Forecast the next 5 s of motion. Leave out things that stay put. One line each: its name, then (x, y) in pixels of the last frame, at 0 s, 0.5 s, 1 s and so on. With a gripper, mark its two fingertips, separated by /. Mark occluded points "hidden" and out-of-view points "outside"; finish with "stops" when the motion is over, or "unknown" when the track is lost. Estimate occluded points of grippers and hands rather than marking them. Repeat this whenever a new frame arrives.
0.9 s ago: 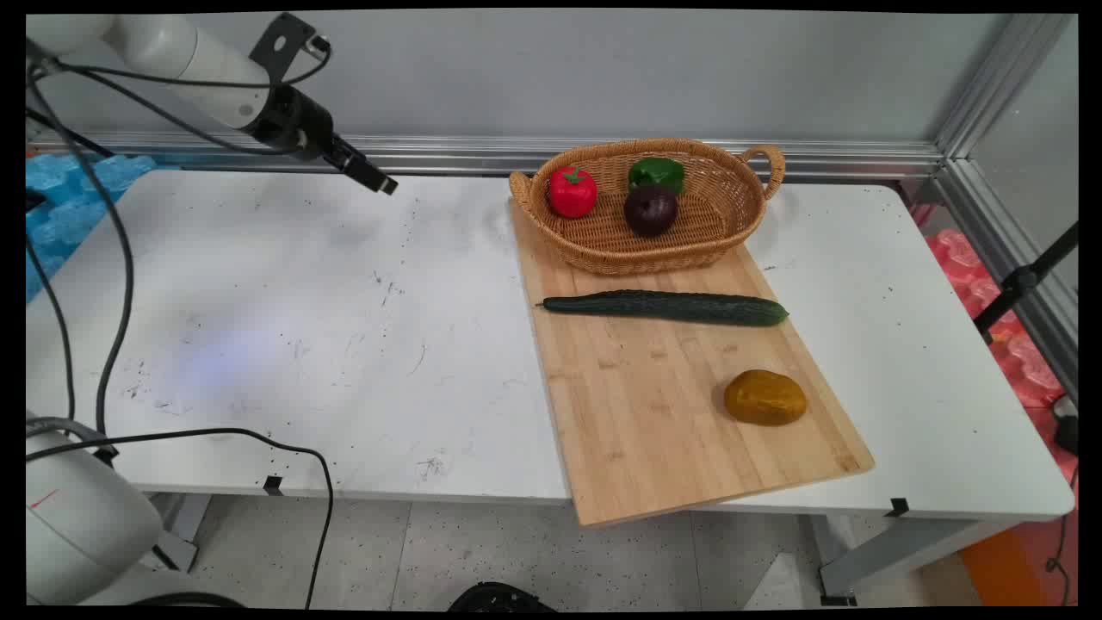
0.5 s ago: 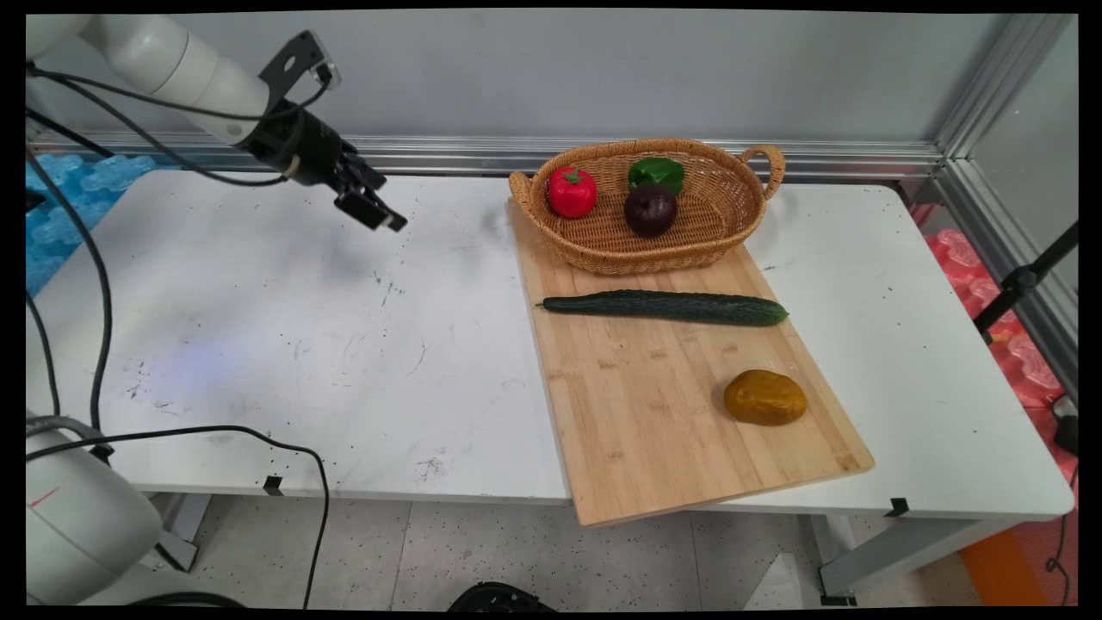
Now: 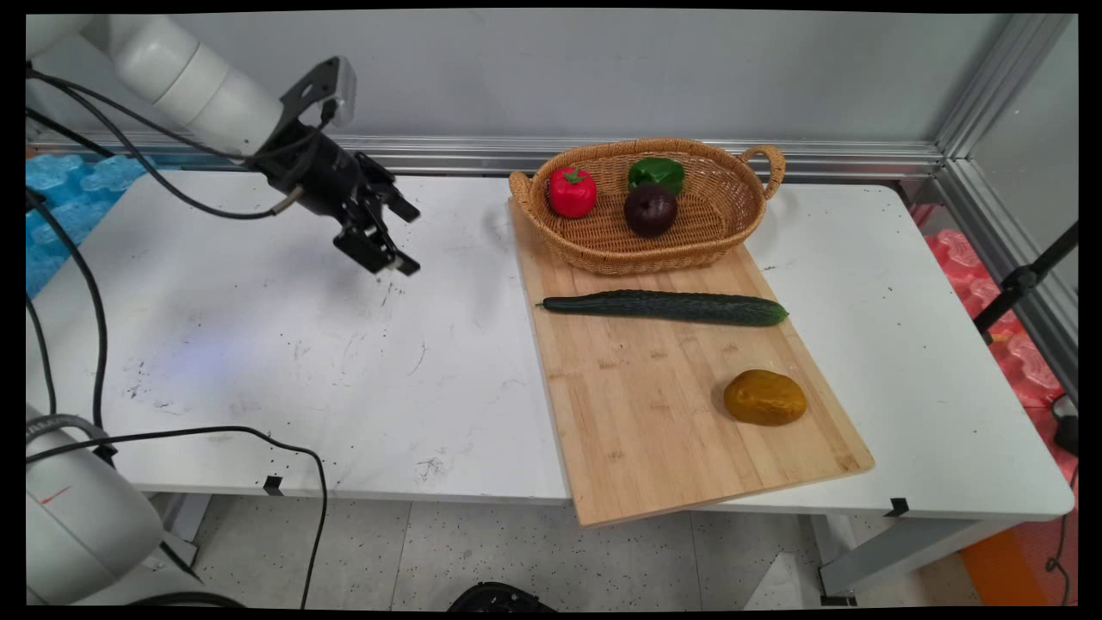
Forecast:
yellow-brown potato: (764, 398) (764, 398) (764, 398) (764, 398) (764, 398) (764, 398) (764, 398) (764, 398) (764, 394) (768, 381) (771, 351)
black two-finger gripper: (413, 269)/(415, 215) (445, 311)/(463, 249) (507, 336)/(527, 273) (572, 354)/(587, 289) (638, 369)/(644, 303) (698, 383)/(698, 318) (738, 395)/(736, 329) (764, 406)/(758, 341) (772, 404)/(767, 363) (776, 391)/(772, 358) (777, 361)/(774, 328)

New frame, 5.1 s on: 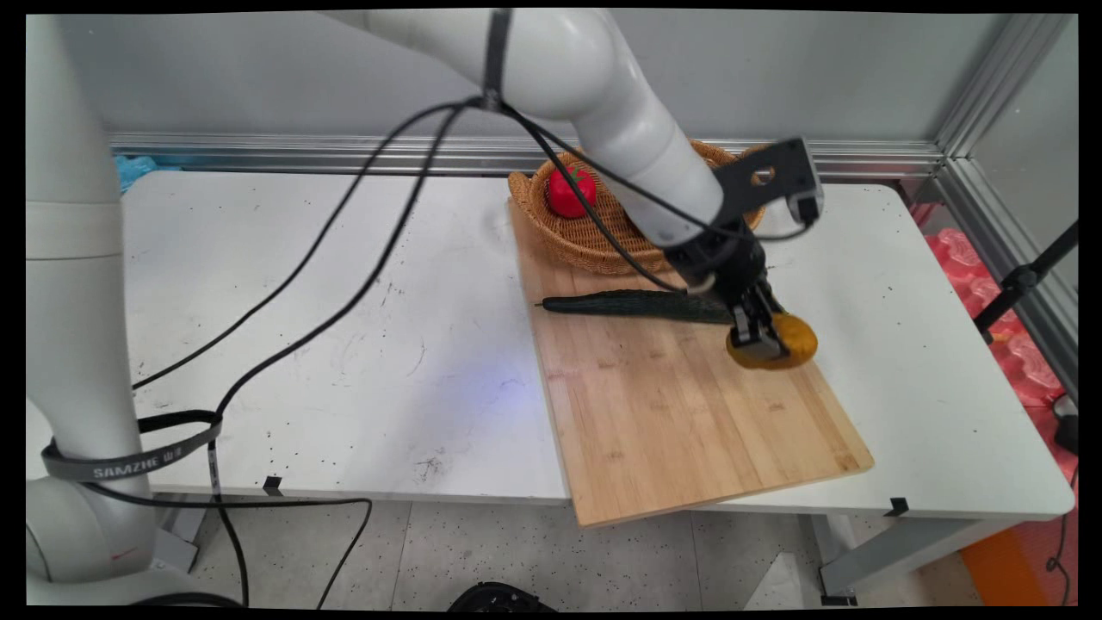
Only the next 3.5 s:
yellow-brown potato: (771, 341) (739, 276) (698, 203) (697, 158) (709, 151) (715, 166) (715, 185) (713, 195)
black two-finger gripper: (777, 351)/(775, 319) (748, 283)/(746, 256) (709, 206)/(707, 182) (709, 156)/(705, 138) (721, 148)/(716, 132) (732, 163)/(724, 147) (734, 183)/(726, 166) (733, 193)/(725, 176)

